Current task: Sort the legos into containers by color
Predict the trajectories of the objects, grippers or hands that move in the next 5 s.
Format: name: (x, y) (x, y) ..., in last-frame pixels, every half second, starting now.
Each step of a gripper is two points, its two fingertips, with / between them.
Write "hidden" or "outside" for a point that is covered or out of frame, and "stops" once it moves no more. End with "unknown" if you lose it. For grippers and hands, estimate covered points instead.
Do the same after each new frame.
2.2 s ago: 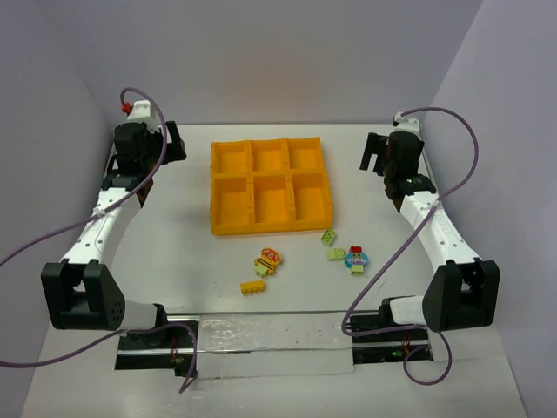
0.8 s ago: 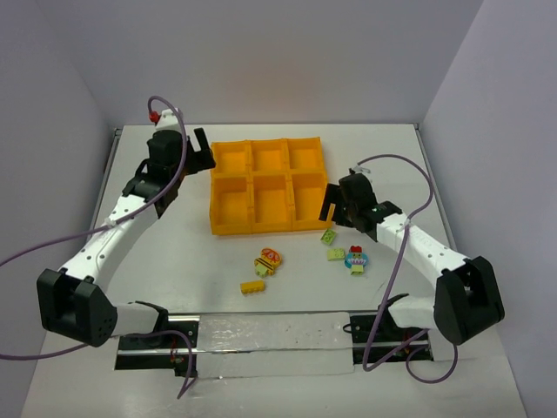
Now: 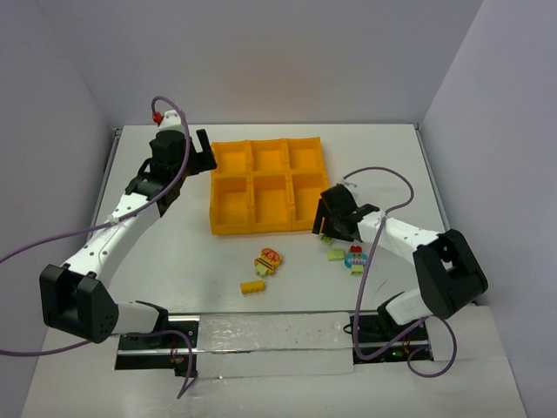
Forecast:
lime green lego brick: (328, 236) (328, 236) hidden hidden hidden hidden hidden hidden hidden hidden (305, 161)
robot's right gripper: (317, 230)/(338, 235) (315, 235)/(335, 238) (322, 235)/(333, 237) (317, 239)/(327, 240) (307, 211)/(318, 211) (306, 207)/(317, 207) (304, 195)/(315, 195) (301, 160)/(311, 162) (302, 151)/(312, 153) (299, 151)/(310, 153) (292, 145)/(315, 149)

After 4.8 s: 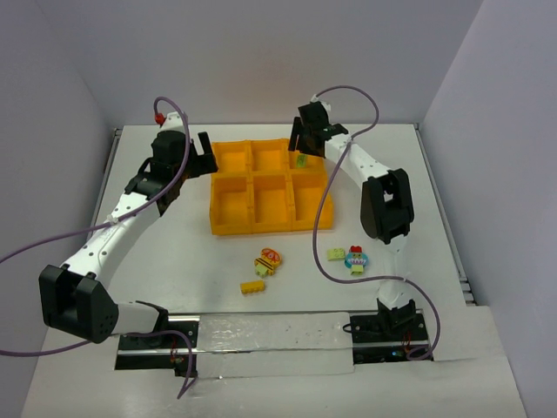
lime green lego brick: (336, 254) (336, 254) (336, 254) (333, 254) (322, 253) (312, 252) (311, 252) (312, 257) (311, 259) (312, 259) hidden
robot's right gripper: (295, 148)/(314, 152) (303, 149)/(328, 153) (324, 218)/(347, 225) (326, 240)/(346, 249) (311, 248)/(333, 255) (294, 250)/(320, 249) (287, 247)/(313, 242) (289, 258)/(315, 254) (299, 261)/(316, 257) (306, 254)/(316, 251) (307, 164)/(318, 164)

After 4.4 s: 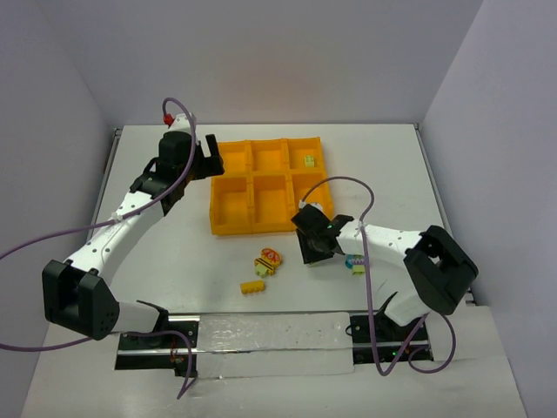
lime green lego brick: (312, 259) hidden hidden hidden (302, 165) stops
small lime green square brick: (359, 269) (359, 269) (359, 269) (359, 269) (359, 269) (359, 269) (352, 268) (336, 264) (325, 263) hidden hidden
teal oval printed lego: (356, 259) (356, 259) (356, 259) (356, 259) (356, 259) (356, 259) (349, 259) (334, 256) hidden hidden (317, 239)
red lego brick: hidden hidden hidden (355, 250) (355, 250) (355, 250) hidden (322, 245) hidden hidden (315, 228)
robot's left gripper: (192, 164)/(222, 160) (192, 164)/(221, 160) (191, 164)/(221, 160) (191, 165)/(221, 161) (193, 165)/(222, 161) (197, 165)/(227, 162) (198, 165)/(227, 162) (197, 165)/(227, 162) (198, 166)/(228, 163) (199, 165)/(229, 162) (206, 165)/(235, 162)
robot's right gripper: (307, 259)/(317, 257) (304, 180)/(315, 180) (305, 134)/(315, 136) (297, 143)/(320, 147) (326, 171)/(349, 176) (348, 238)/(371, 252) (343, 249)/(366, 263) (312, 252)/(337, 257) (310, 260)/(334, 261) (315, 263)/(332, 263) (318, 255)/(328, 255)

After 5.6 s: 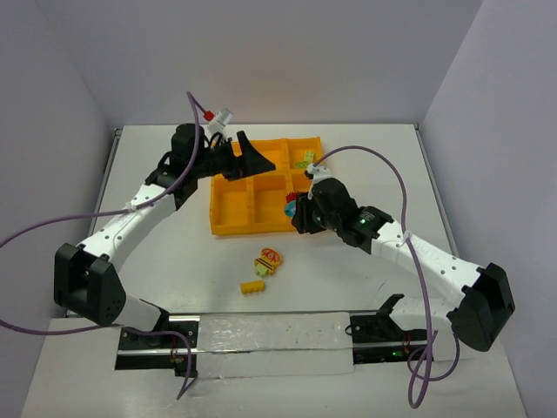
teal oval printed lego: (295, 208) (293, 209) (292, 208) (293, 205) (290, 188) (245, 160) (236, 167) (240, 175) (250, 183) (261, 193) (266, 200)
red lego brick: (292, 197) (292, 197) (292, 196) (293, 193) (285, 178) (239, 149) (232, 156) (236, 164) (246, 173) (257, 182) (263, 190)
robot's left gripper: (259, 171)/(275, 166) (284, 206)/(296, 200) (290, 209)/(296, 206) (292, 207)/(296, 205) (285, 193)/(290, 189) (240, 164)/(246, 159) (232, 171)/(238, 167) (235, 180)/(242, 177) (245, 186)/(250, 184) (259, 196)/(261, 197) (262, 200)/(264, 202)
robot's right gripper: (293, 221)/(303, 219) (290, 223)/(300, 221) (290, 221)/(300, 219) (292, 219)/(302, 216) (299, 224)/(309, 220) (308, 181)/(319, 181) (294, 152)/(304, 153) (291, 150)/(314, 152) (283, 158)/(305, 159) (261, 174)/(274, 167) (253, 186)/(263, 178)

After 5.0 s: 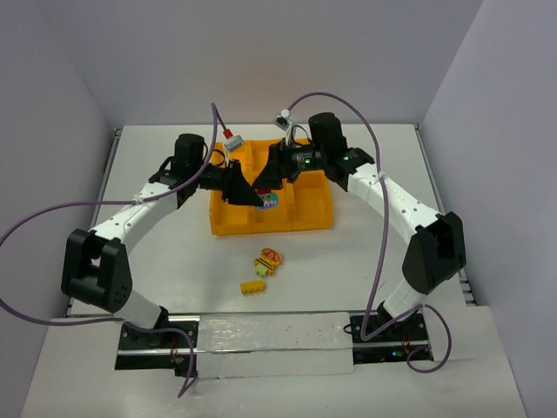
teal oval printed lego: (266, 200) (266, 203) (264, 205) (263, 201) (265, 191) (265, 191) (265, 189) (265, 189) (264, 191) (262, 195) (260, 199)
red lego brick: (263, 190) hidden (261, 192) (261, 189) (265, 179) stops
robot's left gripper: (262, 200)/(264, 202) (261, 202)/(262, 205) (260, 203)/(261, 206) (258, 194)/(262, 203) (262, 201)/(262, 205) (265, 195)/(262, 194) (264, 192)/(262, 193) (263, 191)/(262, 192) (263, 190)/(262, 191) (260, 195)/(261, 196) (258, 198)/(259, 200)
robot's right gripper: (253, 186)/(263, 178) (255, 193)/(259, 188) (256, 194)/(259, 190) (257, 190)/(260, 188) (263, 177)/(267, 175) (263, 177)/(267, 176) (263, 175)/(265, 174) (262, 175)/(265, 174) (261, 178)/(264, 177) (260, 183)/(261, 183) (263, 181)/(265, 182)

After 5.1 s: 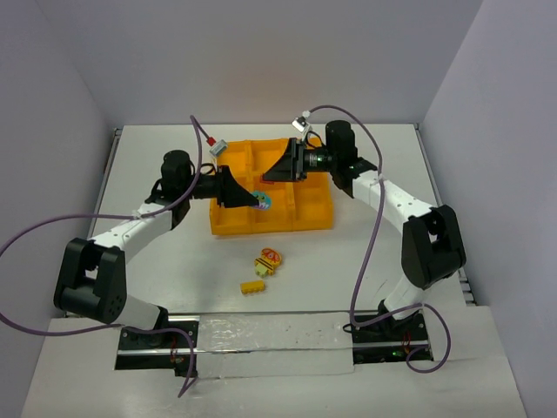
teal oval printed lego: (259, 200) (238, 188) (225, 178) (225, 181) (234, 191) (232, 198) stops
red lego brick: (267, 179) hidden hidden (278, 204) hidden (278, 204) stops
robot's left gripper: (257, 199)/(259, 200) (233, 190)/(239, 189) (218, 179)/(226, 176) (219, 183)/(227, 180) (219, 191)/(240, 182) (205, 173)/(231, 163) (192, 163)/(219, 152) (191, 163)/(218, 152) (186, 162)/(214, 151) (187, 166)/(214, 154) (189, 167)/(215, 155)
robot's right gripper: (264, 176)/(267, 177) (291, 166)/(300, 167) (271, 192)/(281, 191) (263, 185)/(289, 183) (272, 201)/(299, 197) (246, 279)/(263, 258) (243, 292)/(252, 273) (245, 286)/(248, 279) (244, 231)/(250, 225) (300, 191)/(307, 191) (293, 194)/(318, 191)

